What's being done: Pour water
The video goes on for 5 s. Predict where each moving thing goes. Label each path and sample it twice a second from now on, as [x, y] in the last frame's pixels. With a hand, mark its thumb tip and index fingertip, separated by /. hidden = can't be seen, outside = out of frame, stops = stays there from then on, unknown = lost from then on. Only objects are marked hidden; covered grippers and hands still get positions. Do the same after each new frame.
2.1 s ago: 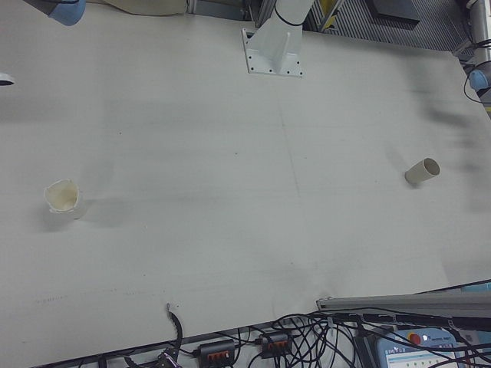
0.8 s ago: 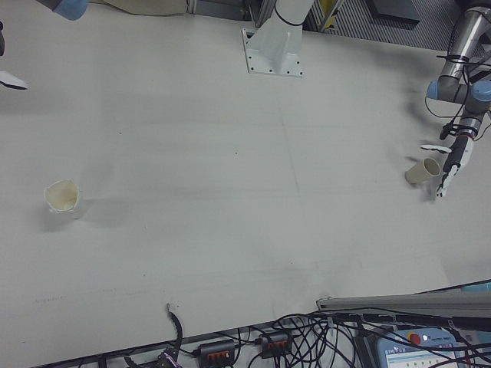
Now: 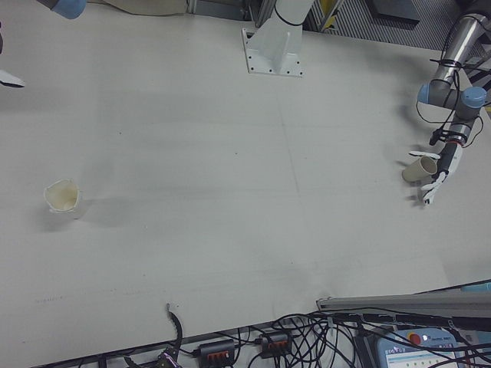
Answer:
smooth beige cup: [419, 169] [414, 166] [430, 162] [455, 157] [468, 153] [474, 149] [480, 145] [485, 142] [489, 140] stops
left robot hand: [25, 84]/[0, 132] [18, 77]/[0, 128] outside outside outside outside [68, 168]/[45, 212] [73, 169]/[52, 212] [79, 171]/[59, 212] [79, 175]/[57, 216] [78, 179]/[54, 220]
right robot hand: [409, 153]/[421, 189] [402, 149]/[411, 178] [414, 150]/[425, 170] [436, 154]/[451, 164] [448, 152]/[466, 160] [456, 148]/[475, 155] [463, 144]/[482, 152] [469, 141]/[487, 151] [475, 137]/[489, 149] stops

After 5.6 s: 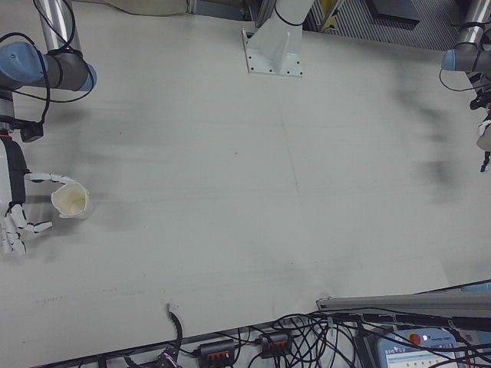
crumpled white paper cup: [72, 201] [87, 201] [105, 200] [135, 193] [164, 148] [201, 87] [301, 40] hidden [312, 89] [229, 83] [81, 73]
smooth beige cup: [489, 137] [489, 136] [489, 135] [489, 135] [454, 140] [397, 145] [328, 130] hidden [331, 124] [362, 129] [418, 138]
left robot hand: [77, 184]/[51, 224] [101, 189]/[77, 221] [122, 190]/[103, 217] [138, 182]/[133, 210] [160, 135]/[162, 163] [196, 72]/[203, 101] [311, 27]/[335, 73] [334, 79]/[348, 106] [333, 90]/[343, 116] [238, 74]/[247, 108] [81, 54]/[84, 94]
right robot hand: [479, 133]/[489, 146] [480, 132]/[489, 144] [481, 131]/[489, 143] [481, 131]/[489, 143] [441, 136]/[451, 147] [379, 141]/[389, 151] [314, 125]/[315, 136] [311, 123]/[312, 136] [314, 121]/[315, 135] [345, 125]/[351, 137] [397, 133]/[409, 143]

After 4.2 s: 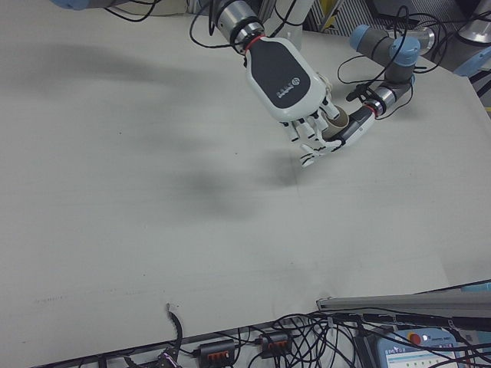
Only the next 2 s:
crumpled white paper cup: [312, 89] [163, 79] [81, 73] hidden hidden
smooth beige cup: [331, 124] [387, 133] [436, 142] [472, 150] [471, 152]
left robot hand: [326, 86]/[337, 116] [168, 65]/[175, 101] [81, 54]/[84, 94] outside outside
right robot hand: [316, 120]/[318, 134] [368, 129]/[377, 140] [416, 137]/[429, 147] [454, 146]/[469, 156] [453, 149]/[467, 158]

